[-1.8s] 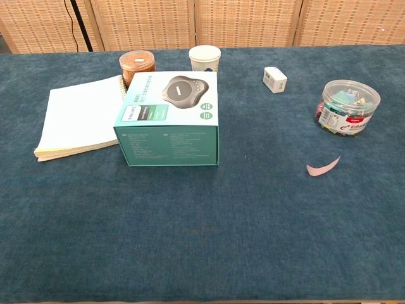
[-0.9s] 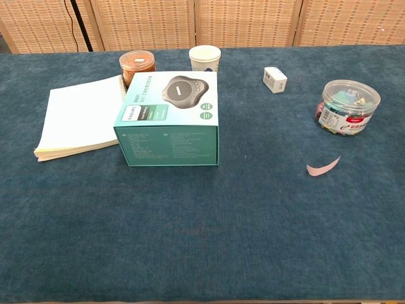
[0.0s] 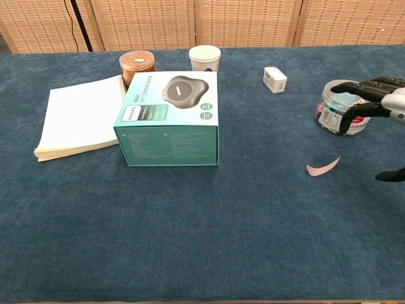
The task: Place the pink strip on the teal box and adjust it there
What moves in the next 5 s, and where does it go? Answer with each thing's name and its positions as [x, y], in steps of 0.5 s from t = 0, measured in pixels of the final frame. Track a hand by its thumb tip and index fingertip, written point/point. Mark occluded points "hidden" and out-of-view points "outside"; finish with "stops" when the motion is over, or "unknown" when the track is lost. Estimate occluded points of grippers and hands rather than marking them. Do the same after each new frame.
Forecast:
pink paper strip: [323, 169] [323, 169] [323, 169] [323, 169] [322, 168] [321, 165] [321, 156] [306, 111] [263, 73] [216, 74] [186, 87]
right robot hand: [377, 177]/[342, 133] [342, 174]/[317, 144] [338, 173]/[320, 152] [332, 166]/[324, 157] [330, 166]/[326, 161] [329, 164]/[328, 161] [329, 153]/[327, 150] [313, 109]/[311, 105] [269, 71]/[268, 67] [222, 71]/[220, 68] [192, 84]/[190, 81]

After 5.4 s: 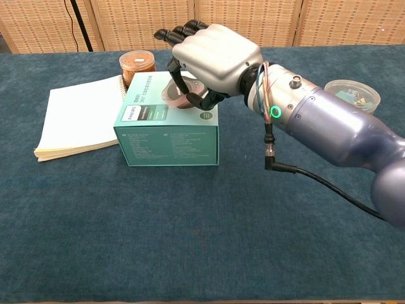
pink paper strip: [182, 99] [183, 99] [184, 98] [184, 98] [184, 98] [184, 98] [184, 98] [184, 98] [184, 98] [187, 101] [190, 104]
left robot hand: outside outside outside outside outside [21, 83]/[54, 16] [101, 112]/[141, 49] [149, 125]/[170, 76] [160, 138]/[178, 92] [163, 147]/[183, 100] [164, 153]/[185, 105]
right robot hand: [189, 96]/[186, 92] [197, 88]/[185, 81] [255, 70]/[229, 34] outside outside outside outside outside outside outside outside

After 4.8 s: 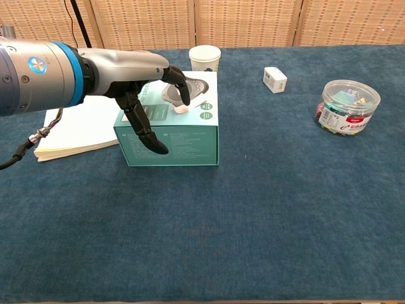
pink paper strip: [190, 104] [190, 104] [188, 105] [182, 103] [170, 103] [170, 104] [172, 103] [173, 102] [179, 107] [184, 109] [184, 108]
left robot hand: [166, 152]/[187, 104] [160, 155]/[182, 106] [154, 160]/[177, 112] [146, 160]/[170, 112] [137, 161]/[163, 113] [138, 161]/[163, 113] [136, 157]/[161, 111] [137, 158]/[162, 111] [145, 162]/[171, 113] [150, 161]/[175, 113] [150, 158]/[174, 111]

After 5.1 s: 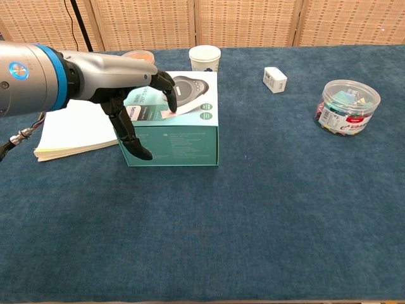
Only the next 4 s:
left robot hand: [151, 158]/[173, 111] [149, 155]/[171, 110] [145, 158]/[170, 111] [140, 158]/[165, 111] [139, 161]/[165, 114] [137, 162]/[164, 114] [127, 147]/[155, 96] [85, 118]/[109, 56] [0, 89]/[8, 20]

